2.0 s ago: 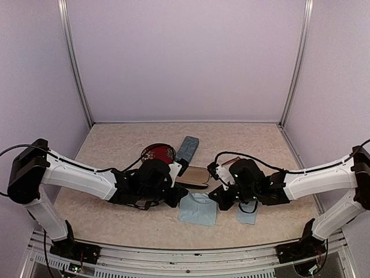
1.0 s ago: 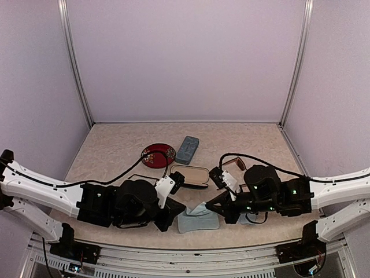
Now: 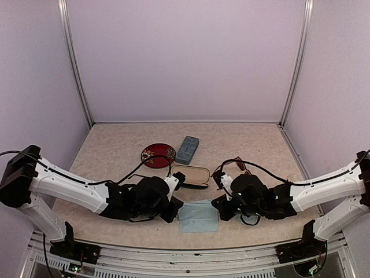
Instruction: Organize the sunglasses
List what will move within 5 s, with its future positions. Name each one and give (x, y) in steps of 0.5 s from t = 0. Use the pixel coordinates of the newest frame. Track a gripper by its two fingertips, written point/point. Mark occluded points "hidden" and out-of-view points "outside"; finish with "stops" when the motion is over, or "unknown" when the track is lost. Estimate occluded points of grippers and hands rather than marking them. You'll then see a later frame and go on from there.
light blue cleaning cloth: (198, 216) (198, 215) (199, 217) (199, 219) (199, 220) (199, 220) (199, 220) (199, 222) stops
robot's left gripper: (181, 204)/(181, 204) (184, 199)/(184, 200) (187, 202)/(187, 202) (189, 208)/(189, 208) (187, 211)/(187, 211) (186, 208)/(186, 208) (187, 211)/(187, 211) (186, 215)/(186, 215) (185, 217)/(185, 217) (186, 220)/(186, 220) (186, 222)/(187, 223)
robot's right gripper: (213, 202)/(213, 202) (212, 201)/(212, 201) (211, 204)/(212, 204) (214, 211)/(215, 211) (215, 211)/(215, 211) (212, 213)/(212, 213) (212, 213)/(212, 213) (213, 216)/(213, 216) (212, 219)/(212, 219) (212, 220)/(213, 220) (214, 225)/(215, 224)

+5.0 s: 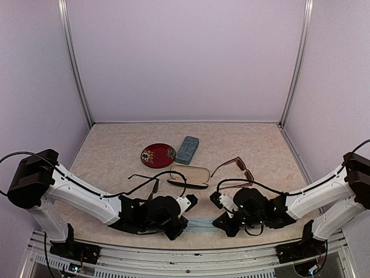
robot's left gripper: (186, 222)/(186, 222) (184, 224)/(187, 227) (185, 227)/(188, 231) (185, 228)/(187, 230) (186, 229)/(186, 229) (185, 227)/(185, 227) (185, 221)/(185, 221) (180, 219)/(185, 223) stops

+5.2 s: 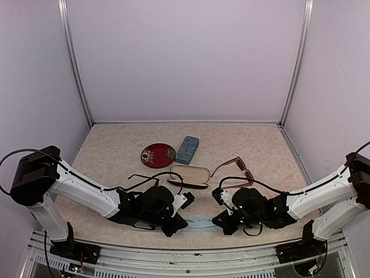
light blue cleaning cloth: (199, 224) (200, 221) (200, 217) (200, 218) (200, 220) (200, 222) stops
robot's left gripper: (186, 225)/(186, 225) (185, 215)/(185, 215) (189, 198)/(189, 198) (189, 203)/(189, 203) (189, 210)/(189, 210) (188, 213)/(188, 213) (187, 213)/(187, 213) (188, 213)/(188, 213) (188, 217)/(188, 217) (187, 220)/(188, 221) (186, 223)/(188, 226)
robot's right gripper: (213, 221)/(213, 221) (213, 213)/(214, 213) (213, 199)/(213, 198) (213, 205)/(213, 205) (216, 212)/(216, 212) (214, 216)/(214, 216) (213, 217)/(213, 217) (213, 219)/(213, 219) (213, 221)/(213, 221) (213, 223)/(214, 223) (213, 227)/(214, 226)

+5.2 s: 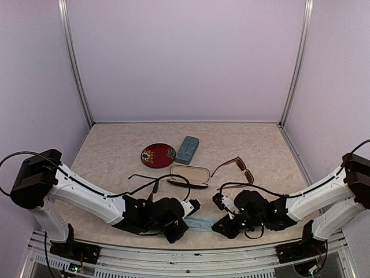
robot's left gripper: (185, 225)/(187, 229) (182, 227)/(186, 233) (176, 218)/(184, 227) (178, 213)/(188, 222) (176, 220)/(186, 230) (174, 218)/(184, 229) (174, 208)/(184, 216) (177, 214)/(185, 221) (180, 215)/(185, 219) (182, 217)/(184, 219) (183, 219)/(183, 219)
robot's right gripper: (212, 229)/(215, 227) (214, 232)/(217, 229) (218, 222)/(225, 217) (214, 224)/(223, 219) (214, 225)/(223, 220) (213, 223)/(221, 218) (213, 218)/(222, 214) (212, 217)/(218, 214) (212, 217)/(216, 216) stops

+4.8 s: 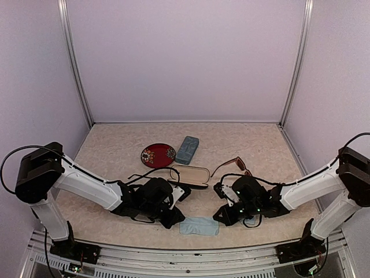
light blue cleaning cloth: (199, 226) (199, 226) (199, 221) (198, 217) (194, 207) (190, 194) (186, 180) stops
robot's left gripper: (183, 218)/(184, 219) (183, 218)/(183, 218) (184, 213)/(184, 213) (184, 210)/(184, 210) (182, 200)/(182, 201) (176, 183)/(176, 183) (177, 169)/(177, 169) (178, 171)/(178, 171) (179, 172)/(179, 172) (179, 172)/(179, 172) (179, 175)/(179, 175)
robot's right gripper: (214, 218)/(215, 217) (215, 218)/(215, 218) (213, 214)/(213, 213) (211, 210)/(212, 209) (208, 199)/(208, 199) (202, 186)/(202, 186) (201, 176)/(201, 176) stops

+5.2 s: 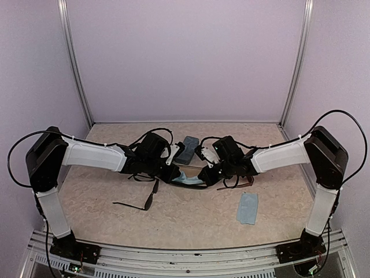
robot's left gripper: (179, 175)/(179, 175) (179, 176)/(179, 176) (180, 176)/(180, 176) (175, 176)/(179, 178) (175, 172)/(183, 177) (174, 178)/(182, 182) (179, 187)/(186, 191) (180, 190)/(187, 194) (183, 192)/(189, 196) stops
robot's right gripper: (200, 177)/(200, 177) (200, 177)/(201, 177) (200, 178)/(200, 178) (199, 179)/(201, 178) (201, 177)/(207, 173) (201, 184)/(205, 182) (204, 190)/(208, 188) (201, 188)/(209, 186) (197, 187)/(207, 186) stops

